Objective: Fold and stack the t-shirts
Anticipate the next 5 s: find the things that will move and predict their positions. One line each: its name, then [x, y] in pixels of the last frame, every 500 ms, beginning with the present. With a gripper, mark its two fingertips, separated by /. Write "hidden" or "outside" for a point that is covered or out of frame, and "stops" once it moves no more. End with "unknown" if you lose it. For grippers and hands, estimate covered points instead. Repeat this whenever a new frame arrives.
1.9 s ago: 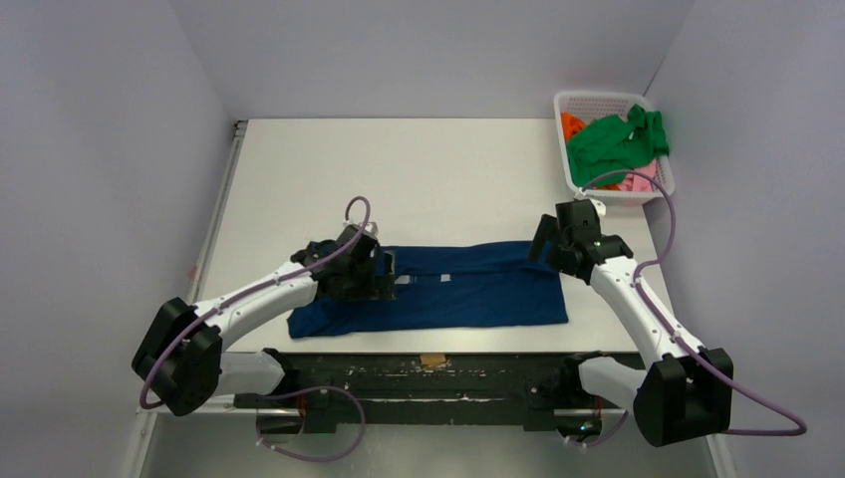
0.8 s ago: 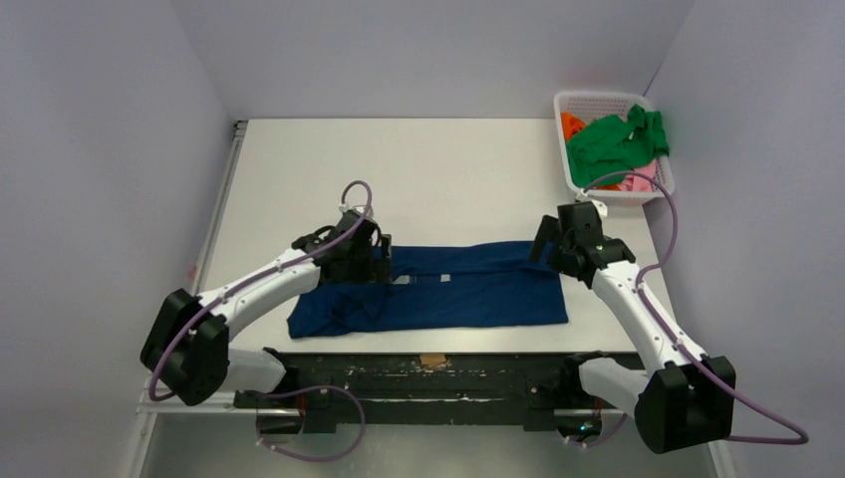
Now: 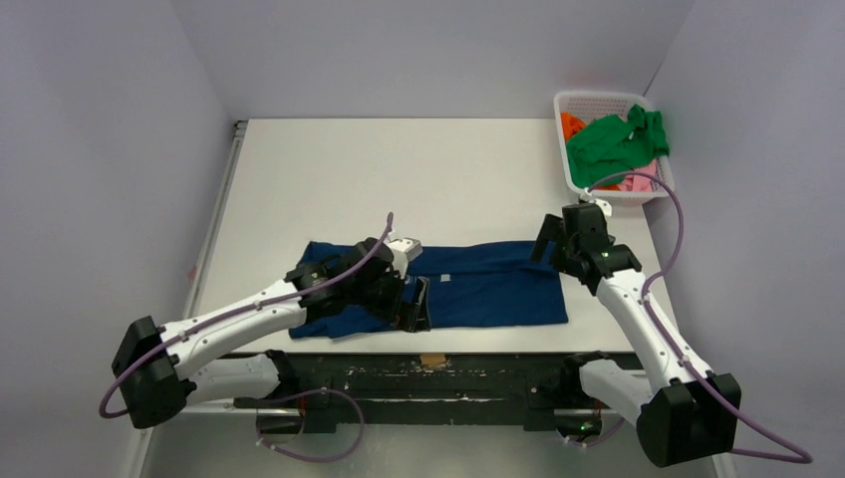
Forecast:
navy blue t-shirt: [428, 288] [428, 288] [426, 275] [420, 261] [415, 259] [419, 255] [419, 255] [420, 252] [424, 237] stops
robot's left gripper: [400, 312]/[430, 324] [354, 281]/[384, 263] [387, 227]/[413, 206] [450, 181]/[469, 158] [449, 172]/[466, 148] [421, 149]/[440, 126] [355, 204]/[385, 188] [319, 299]/[351, 282] [320, 304]/[353, 287] [353, 316]/[383, 308] [375, 333]/[393, 331]
robot's right gripper: [539, 253]/[575, 266] [492, 254]/[526, 258] [468, 285]/[501, 287] [381, 343]/[407, 326] [417, 371]/[446, 355] [418, 335]/[451, 326] [423, 299]/[459, 296] [401, 236]/[434, 235] [395, 195]/[427, 198] [426, 228]/[457, 229] [469, 316]/[487, 318]

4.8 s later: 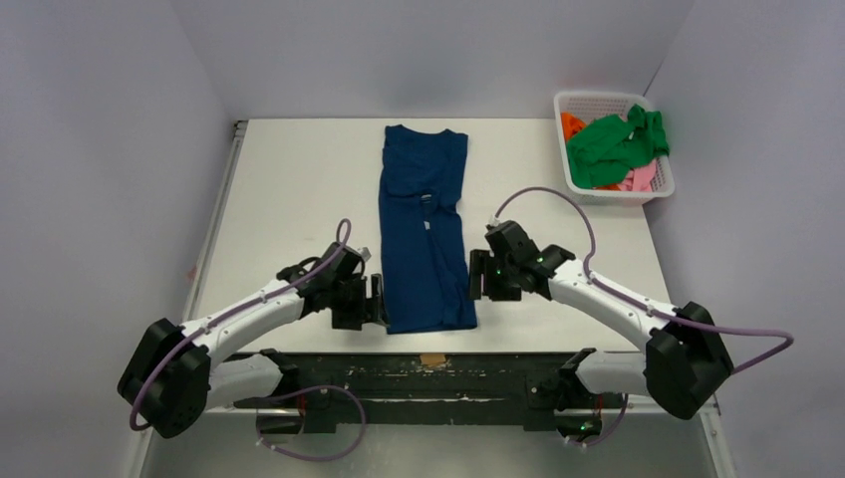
navy blue t-shirt: [426, 230] [425, 238] [423, 246] [422, 250] [422, 242] [421, 223] [421, 214] [421, 206] stops
robot's left gripper: [364, 328]/[388, 323] [390, 332]/[395, 332] [387, 348]/[387, 348] [380, 358]/[380, 358] [382, 347]/[382, 347] [387, 248]/[387, 248] [377, 216]/[377, 216] [385, 206]/[387, 206] [358, 222]/[390, 210] [360, 276]/[386, 266] [371, 268]/[385, 263]
robot's right gripper: [467, 295]/[488, 297] [466, 317]/[471, 318] [482, 350]/[482, 350] [466, 352]/[475, 353] [461, 342]/[461, 342] [446, 254]/[446, 254] [459, 209]/[459, 209] [459, 198]/[459, 198] [452, 203]/[477, 207] [453, 263]/[471, 264] [452, 259]/[458, 260]

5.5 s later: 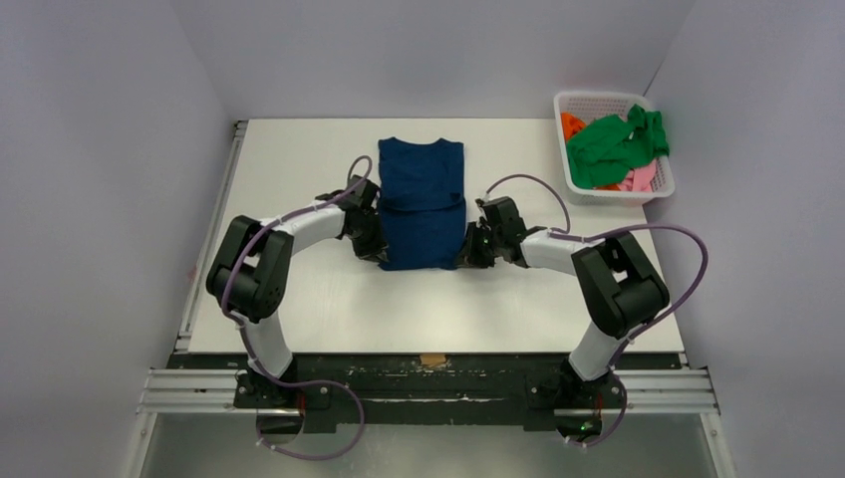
navy blue t-shirt: [422, 205] [413, 242] [414, 246] [418, 235] [420, 230] [419, 229] [402, 218] [320, 174] [288, 164] [280, 161] [280, 161]
robot's left gripper: [387, 261]/[387, 261] [370, 283]/[370, 283] [366, 235]/[366, 235] [377, 197]/[377, 197] [360, 200]/[388, 190] [373, 228]/[387, 223] [370, 216]/[371, 216] [287, 172]/[288, 171] [250, 152]/[251, 151] [216, 133]/[249, 110] [319, 259]/[353, 247]
robot's right gripper: [454, 264]/[454, 264] [456, 285]/[456, 285] [460, 232]/[460, 232] [461, 199]/[461, 199] [466, 189]/[488, 200] [484, 221]/[509, 232] [506, 202]/[539, 214] [521, 195]/[556, 206] [518, 194]/[553, 206] [532, 206]/[568, 220] [539, 248]/[573, 262]

